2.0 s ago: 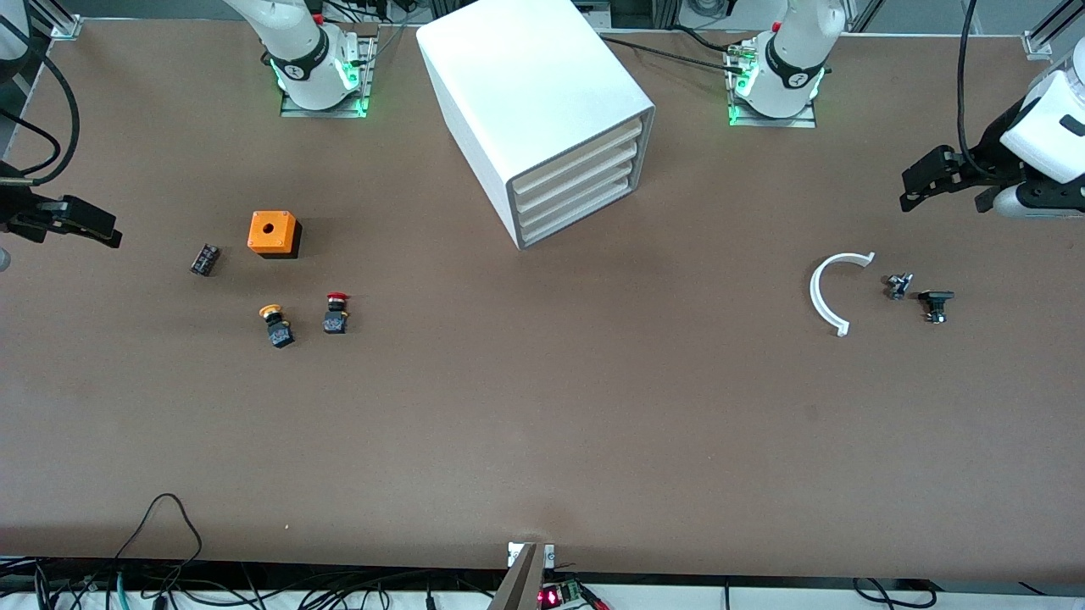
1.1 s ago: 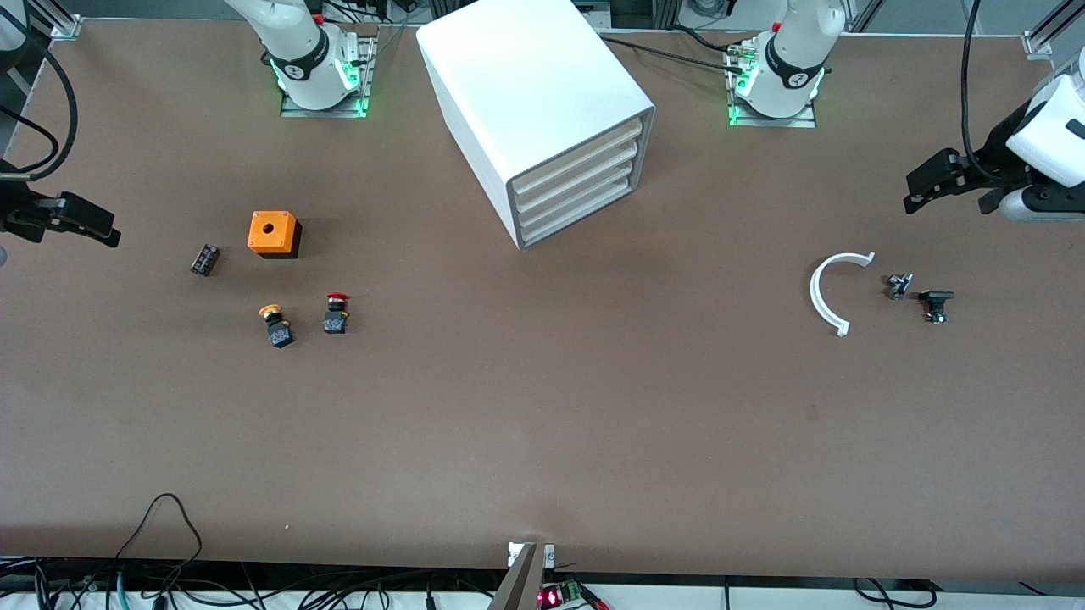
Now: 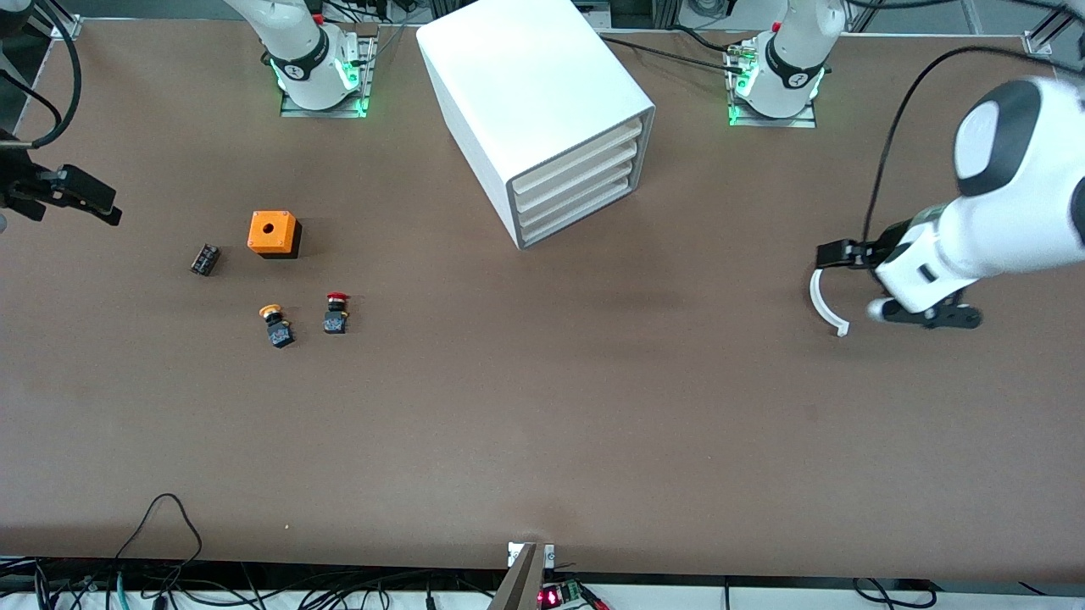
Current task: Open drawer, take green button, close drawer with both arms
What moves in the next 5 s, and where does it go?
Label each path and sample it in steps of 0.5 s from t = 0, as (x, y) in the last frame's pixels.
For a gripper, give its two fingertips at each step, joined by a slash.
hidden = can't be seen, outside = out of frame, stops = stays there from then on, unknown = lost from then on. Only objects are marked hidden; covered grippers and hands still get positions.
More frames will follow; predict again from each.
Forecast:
white bottom drawer: (542, 164) (542, 164) (542, 164) (542, 164) (544, 166) (567, 194) (602, 239) stops
robot's left gripper: (816, 263)/(871, 268) (692, 266)/(721, 272) (625, 218)/(641, 230) (589, 190)/(606, 200) (586, 181)/(593, 186) (614, 228)/(617, 230) (648, 277)/(658, 282) (748, 312)/(769, 327) (902, 267)/(949, 288) (943, 233)/(1009, 227) (944, 237)/(1010, 223)
robot's right gripper: (44, 214)/(115, 219) (62, 214)/(130, 219) (83, 220)/(148, 223) (163, 261)/(224, 257) (238, 269)/(296, 259) (312, 280)/(367, 261) (419, 264)/(467, 233) (539, 272)/(569, 229) (594, 231)/(603, 184) (599, 248)/(598, 202) (600, 260)/(599, 216)

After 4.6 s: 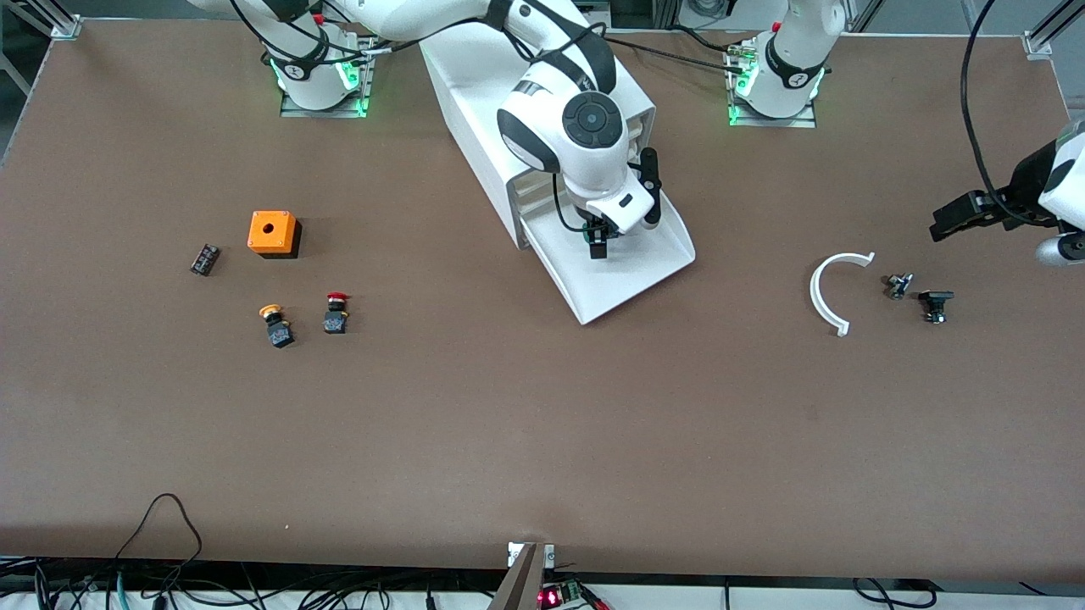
green push button: (604, 227) (604, 227) (604, 227) (604, 227) (604, 227) (605, 232) (607, 242) hidden hidden (397, 325) (395, 327)
robot's left gripper: (936, 234)/(1002, 225) (945, 238)/(1010, 224) (949, 239)/(1015, 224) (949, 239)/(1015, 225) (950, 239)/(1015, 225) (949, 240)/(1014, 226) (957, 274)/(1021, 259) (863, 333)/(916, 317) (733, 355)/(772, 335) (672, 335)/(708, 313) (635, 290)/(673, 273)
robot's right gripper: (599, 251)/(598, 205) (599, 261)/(598, 216) (601, 250)/(599, 206) (601, 252)/(599, 209) (603, 249)/(601, 220) (604, 244)/(603, 226) (608, 256)/(609, 236) (506, 318)/(518, 298) (410, 345)/(429, 332) (372, 341)/(393, 338) (381, 325)/(403, 328)

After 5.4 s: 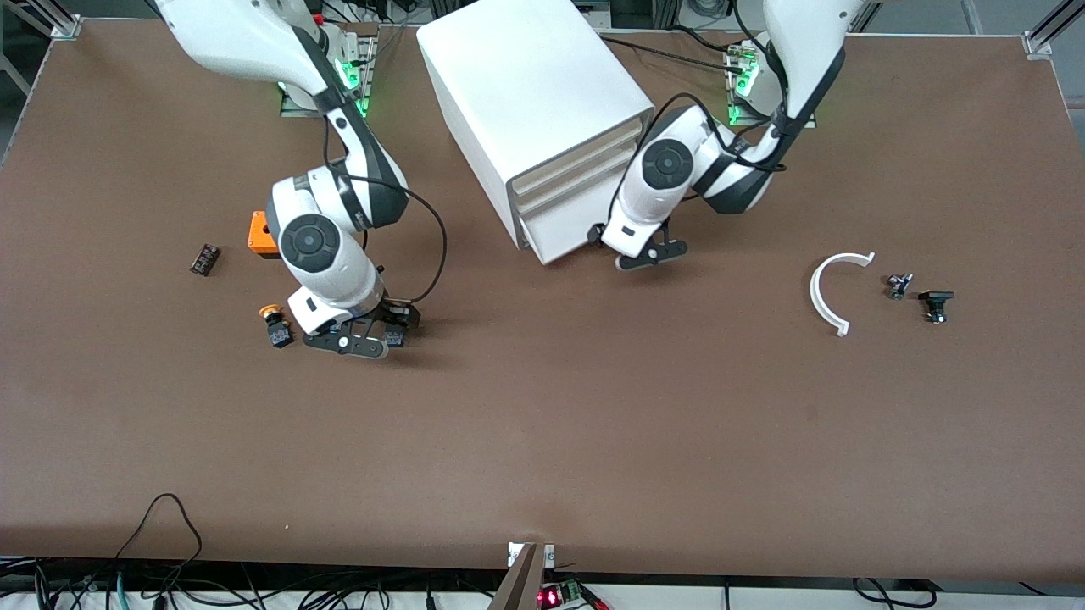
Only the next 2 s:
white bottom drawer: (561, 186) (543, 164) stops
robot's left gripper: (601, 243)/(641, 232) (580, 215)/(622, 208) (664, 296)/(707, 280) (804, 248)/(864, 238) (915, 199)/(985, 194)
robot's right gripper: (361, 321)/(404, 328) (284, 312)/(337, 327) (165, 295)/(224, 314) (37, 277)/(106, 286) (11, 237)/(84, 243)

